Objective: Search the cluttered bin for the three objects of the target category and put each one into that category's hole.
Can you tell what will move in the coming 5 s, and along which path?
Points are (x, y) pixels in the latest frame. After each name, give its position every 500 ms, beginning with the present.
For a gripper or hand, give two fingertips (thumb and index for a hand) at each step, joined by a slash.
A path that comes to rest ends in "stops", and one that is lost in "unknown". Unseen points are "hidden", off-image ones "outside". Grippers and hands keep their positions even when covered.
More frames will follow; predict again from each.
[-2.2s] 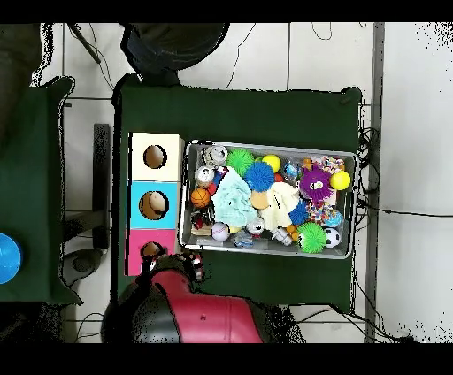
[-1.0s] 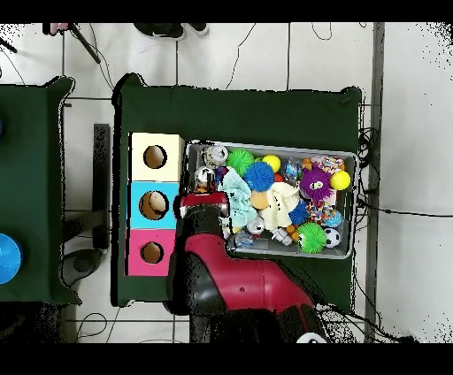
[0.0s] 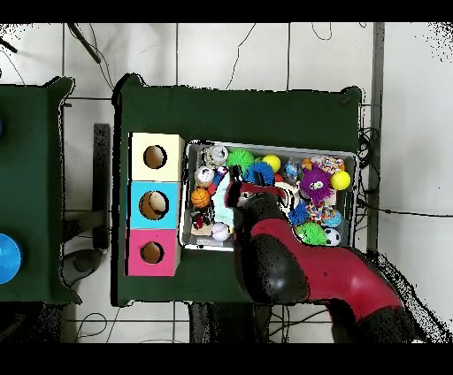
gripper: (245, 167)/(262, 169) (204, 163)/(221, 163) (238, 161)/(253, 164) (262, 175)/(276, 179) (228, 176)/(244, 177) (230, 194)/(246, 193) (243, 187)/(259, 184) (260, 160)/(278, 157) (282, 126)/(301, 123) (301, 107)/(321, 106) (301, 112)/(319, 110)

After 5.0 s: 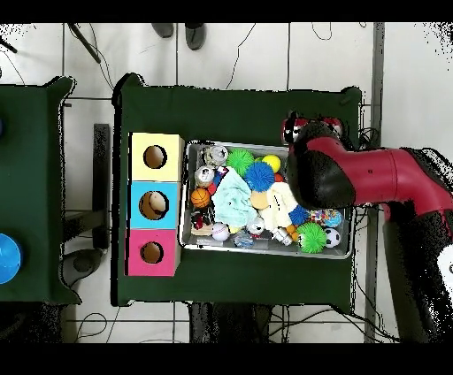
yellow plastic cup: hidden hidden hidden hidden hidden hidden hidden hidden (11, 108) (2, 188) (1, 192)
red plastic cup: hidden hidden hidden hidden hidden hidden hidden hidden (3, 96) (1, 183) hidden
human hand: outside outside outside outside outside outside outside outside (1, 85)/(9, 86) (1, 169)/(4, 170) outside
gripper: (301, 112)/(319, 110) (299, 113)/(317, 111) (300, 109)/(317, 107) (298, 102)/(316, 100) (294, 107)/(310, 105) (292, 108)/(308, 107) (298, 104)/(314, 103) (302, 110)/(318, 109) (304, 121)/(320, 120) (306, 125)/(322, 123) (318, 123)/(334, 121)

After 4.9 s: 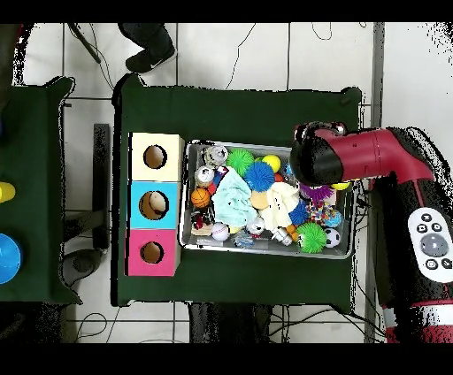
yellow plastic cup: (1, 192) (2, 193) (10, 200) stops
gripper: (314, 124)/(330, 122) (324, 117)/(340, 116) (326, 119)/(342, 117) (330, 127)/(346, 124) (339, 135)/(355, 133) (347, 137)/(364, 134) (334, 135)/(350, 131) (314, 139)/(330, 136) (306, 149)/(321, 147) (301, 154)/(316, 152) (301, 150)/(316, 148)

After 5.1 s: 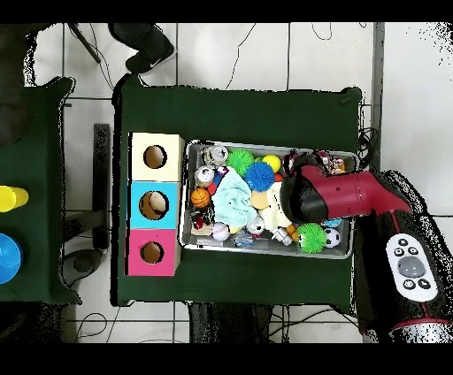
gripper: (301, 149)/(316, 148) (305, 149)/(320, 147) (314, 152)/(329, 150) (316, 157)/(330, 157) (309, 154)/(323, 153) (307, 154)/(321, 153) (311, 154)/(325, 153) (313, 153)/(327, 152) (318, 150)/(333, 149) (323, 153)/(337, 152) (324, 156)/(339, 155)

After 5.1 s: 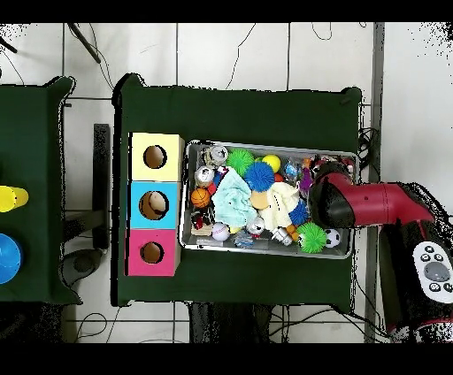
gripper: (324, 156)/(339, 155) (325, 156)/(340, 155) (335, 158)/(335, 158) (335, 160)/(335, 160) (327, 162)/(342, 162) (324, 166)/(339, 164) (321, 165)/(335, 164) (322, 172)/(336, 171) (327, 168)/(327, 168) (325, 167)/(325, 167) (321, 163)/(321, 163)

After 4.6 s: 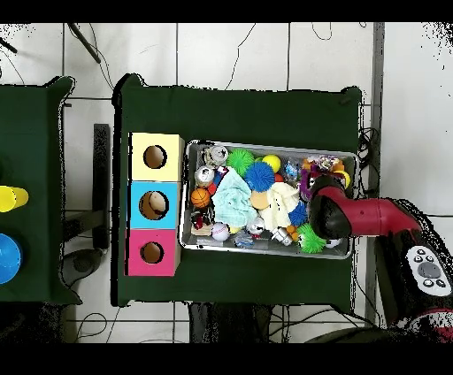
multicoloured patterned plush toy: (326, 164) (329, 153) (329, 139) (294, 145) (256, 155) (211, 179) (183, 188) (185, 181) (195, 174) (192, 168) (178, 159)
gripper: (324, 167)/(324, 167) (322, 162)/(322, 162) (330, 149)/(330, 149) (303, 140)/(303, 140) (258, 162)/(258, 162) (210, 186)/(210, 186) (175, 199)/(175, 199) (179, 188)/(179, 188) (193, 179)/(193, 179) (188, 174)/(188, 174) (174, 165)/(174, 165)

